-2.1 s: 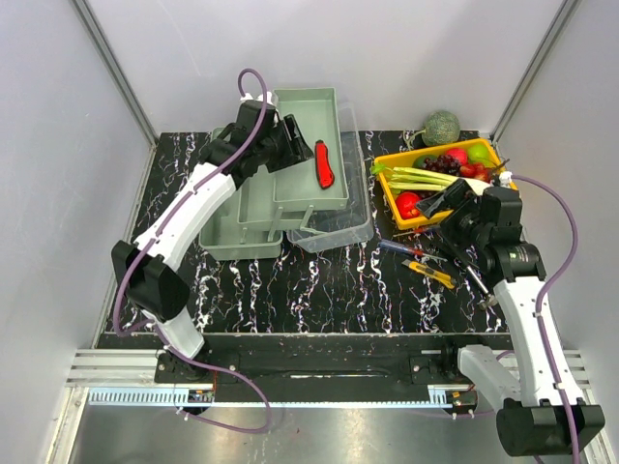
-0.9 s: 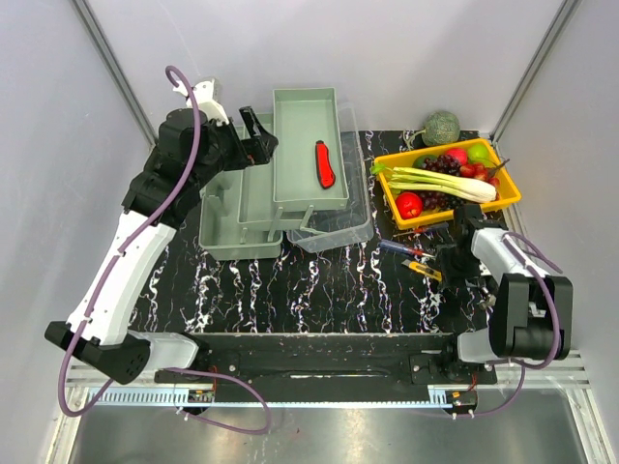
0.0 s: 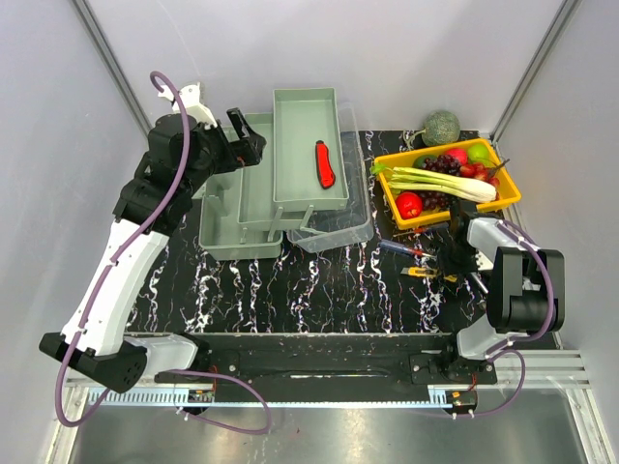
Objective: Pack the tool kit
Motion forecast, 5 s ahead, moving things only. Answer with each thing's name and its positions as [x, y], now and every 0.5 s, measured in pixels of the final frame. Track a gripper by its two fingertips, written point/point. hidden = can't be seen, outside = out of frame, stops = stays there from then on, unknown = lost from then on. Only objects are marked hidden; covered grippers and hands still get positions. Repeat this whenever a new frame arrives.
red utility knife: [324, 164] [324, 164] hidden hidden [325, 165] [327, 164] [336, 168] stops
yellow utility knife: [429, 275] [432, 258] [427, 209] [362, 184] [316, 165] [311, 166] [323, 169] stops
robot's left gripper: [226, 146]/[262, 139] [251, 147]/[283, 146] [348, 184]/[372, 200] [315, 155]/[350, 167] [233, 167]/[273, 164] [232, 174]/[271, 171] [228, 173]/[267, 169] [216, 172]/[254, 165] stops
robot's right gripper: [439, 274]/[439, 275] [447, 257]/[448, 259] [444, 201]/[445, 203] [372, 155]/[374, 156] [317, 155]/[319, 155] [311, 154]/[315, 155] [313, 146]/[336, 150] [369, 152]/[403, 162] [424, 229]/[442, 252] [418, 247]/[426, 267] [422, 249]/[427, 265]

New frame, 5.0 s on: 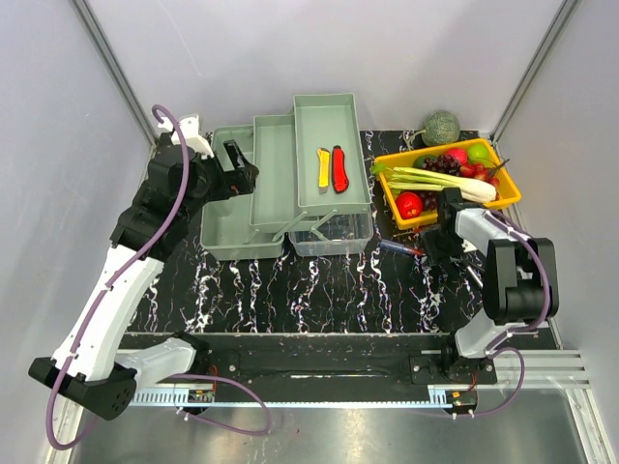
blue and red screwdriver: [412, 251] [417, 259] [415, 237] [400, 229] [399, 232] [396, 229] [394, 224] [384, 223] [283, 159] [274, 168] [270, 180]
robot's left gripper: [220, 174]/[255, 168] [232, 196]/[265, 197] [261, 214]/[286, 223] [325, 226]/[339, 249] [372, 222]/[386, 243] [373, 215]/[384, 238] [392, 237]/[397, 248] [382, 237]/[385, 239] [280, 173]/[286, 172] [273, 185]/[279, 184] [266, 190]/[278, 188]
robot's right gripper: [422, 249]/[427, 264] [428, 257]/[429, 259] [430, 223]/[431, 225] [407, 209]/[407, 209] [404, 210]/[404, 210] [401, 208]/[401, 209] [398, 204]/[398, 204] [397, 202]/[403, 209] [405, 212]/[420, 229] [407, 231]/[424, 253] [417, 240]/[433, 268]

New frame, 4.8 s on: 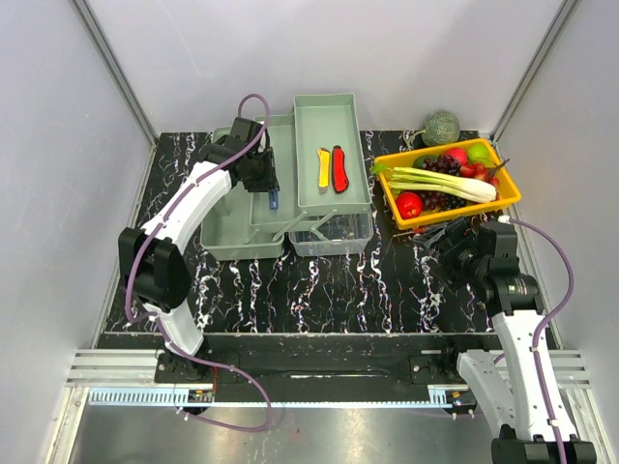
blue and red screwdriver: [272, 176] [266, 188] stops
blue and red screwdriver: [423, 230] [423, 230] [423, 230] [423, 230] [422, 228] [421, 225] [426, 232] [442, 195] [392, 191] [358, 195] [352, 198]
robot's left gripper: [269, 189]/[276, 188] [262, 184]/[279, 181] [236, 179]/[259, 180] [247, 204]/[269, 206] [245, 205]/[268, 209] [243, 208]/[265, 212] [241, 208]/[264, 213] [252, 213]/[273, 221] [299, 203]/[315, 210] [342, 182]/[361, 189] [361, 185]/[362, 186]
robot's right gripper: [415, 239]/[431, 267] [423, 247]/[437, 276] [425, 247]/[431, 259] [411, 239]/[414, 246] [408, 230]/[410, 236] [407, 228]/[408, 230] [411, 241]/[411, 241] [430, 211]/[430, 211] [383, 210]/[383, 210] [361, 223]/[361, 223] [357, 225]/[360, 224]

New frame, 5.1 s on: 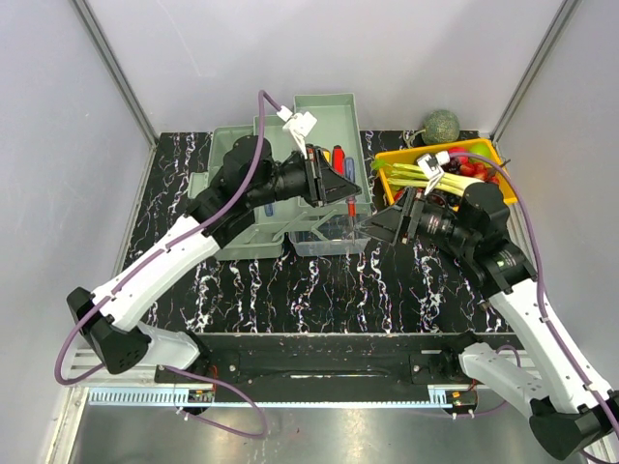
blue and red screwdriver: [351, 198] [272, 169] [268, 175] [287, 177] hidden hidden hidden hidden hidden hidden hidden
black-handled hammer: [471, 276] hidden hidden hidden hidden [471, 276] [471, 276] [471, 276] [471, 275] [462, 273] [449, 281]
black pliers: hidden hidden hidden hidden hidden [462, 253] [462, 253] [462, 253] [462, 253] [464, 247] [465, 241]
robot's left gripper: [356, 185]/[359, 186] [265, 155]/[269, 154] [269, 169]/[273, 167] [271, 169]/[282, 166] [256, 162]/[276, 157] [249, 180]/[272, 178] [254, 184]/[276, 182] [255, 185]/[277, 184] [255, 185]/[277, 183] [257, 187]/[279, 185] [264, 185]/[284, 183]
robot's right gripper: [355, 225]/[364, 223] [386, 217]/[408, 229] [400, 234]/[422, 252] [404, 250]/[425, 273] [417, 252]/[440, 278] [456, 236]/[464, 268] [448, 237]/[446, 265] [465, 239]/[458, 265] [462, 251]/[458, 263] [467, 253]/[466, 256] [484, 239]/[484, 241]

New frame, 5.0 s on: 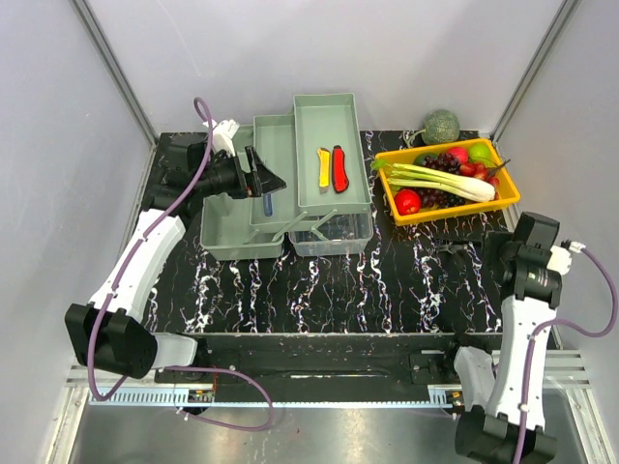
black-handled hammer: [448, 281] [440, 283] [440, 283] [440, 283] [430, 279] [406, 265] [401, 263] [401, 261] [364, 245] [259, 185] [224, 173]
robot's left gripper: [265, 185]/[284, 183] [271, 187]/[289, 188] [275, 208]/[293, 210] [287, 228]/[306, 234] [277, 229]/[299, 237] [308, 261]/[327, 269] [359, 276]/[381, 285] [394, 280]/[404, 284] [375, 280]/[378, 282] [254, 185]/[259, 185] [221, 191]/[226, 190]
robot's right gripper: [485, 236]/[485, 236] [466, 234]/[469, 254] [448, 263]/[462, 289] [433, 283]/[443, 292] [430, 281]/[430, 281] [403, 268]/[403, 268] [398, 266]/[398, 266] [397, 264]/[397, 264] [397, 251]/[411, 265] [398, 253]/[413, 270] [397, 255]/[412, 272]

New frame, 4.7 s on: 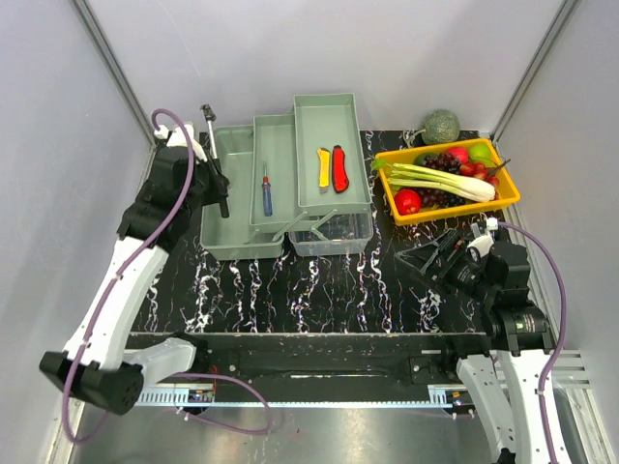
black-handled hammer: [216, 160] [229, 182] [239, 198] [239, 213] stops
robot's left gripper: [221, 181]/[226, 180] [230, 198]/[234, 197] [241, 213]/[245, 212] [234, 200]/[247, 196] [217, 181]/[236, 175] [222, 206]/[252, 202] stops
robot's right gripper: [398, 254]/[412, 271] [398, 256]/[412, 274] [399, 255]/[415, 273] [399, 255]/[416, 275] [428, 259]/[445, 287] [445, 236]/[461, 265] [471, 233]/[478, 252] [465, 234]/[468, 244] [467, 229]/[470, 237] [467, 234]/[470, 243] [468, 245]/[473, 260]

